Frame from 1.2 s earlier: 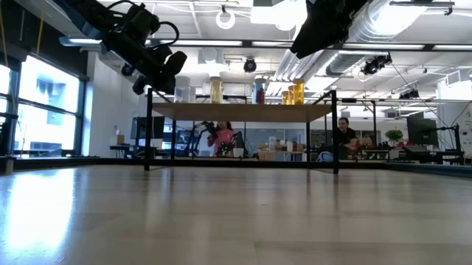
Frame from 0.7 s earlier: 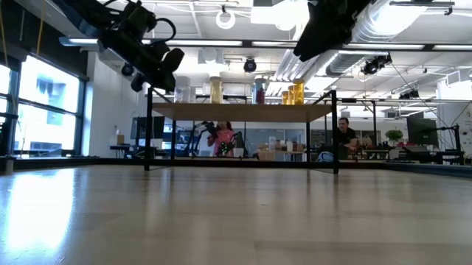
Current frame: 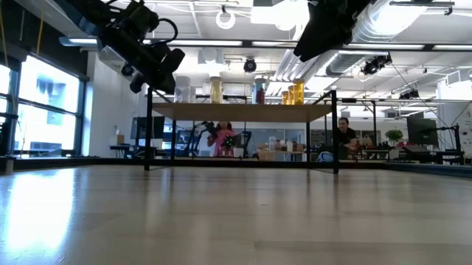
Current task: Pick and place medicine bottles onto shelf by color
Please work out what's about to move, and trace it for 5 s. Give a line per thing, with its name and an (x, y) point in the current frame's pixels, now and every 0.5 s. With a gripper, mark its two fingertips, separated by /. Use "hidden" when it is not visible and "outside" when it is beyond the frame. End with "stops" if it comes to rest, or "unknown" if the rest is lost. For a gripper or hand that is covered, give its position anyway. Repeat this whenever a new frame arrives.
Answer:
robot's left gripper: (179, 95)/(179, 95) (180, 96)/(180, 96) (184, 97)/(184, 97) (179, 80)/(179, 80) (169, 44)/(169, 44) (146, 56)/(146, 56) (122, 53)/(122, 53) (95, 36)/(95, 36) (100, 38)/(100, 38) (105, 11)/(105, 11) (104, 23)/(104, 23)
robot's right gripper: (296, 56)/(301, 62) (296, 56)/(301, 62) (296, 56)/(301, 62) (296, 56)/(301, 61) (317, 13)/(320, 21) (328, 55)/(330, 63) (338, 55)/(337, 63) (355, 48)/(351, 58) (364, 62)/(357, 73) (367, 84)/(360, 94) (367, 87)/(360, 96)

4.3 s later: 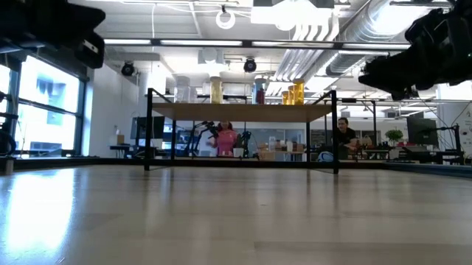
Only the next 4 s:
robot's left gripper: (102, 18)/(102, 18) (104, 12)/(104, 12) (108, 29)/(108, 29) (112, 53)/(112, 53) stops
robot's right gripper: (365, 71)/(358, 81) (367, 87)/(360, 96) stops

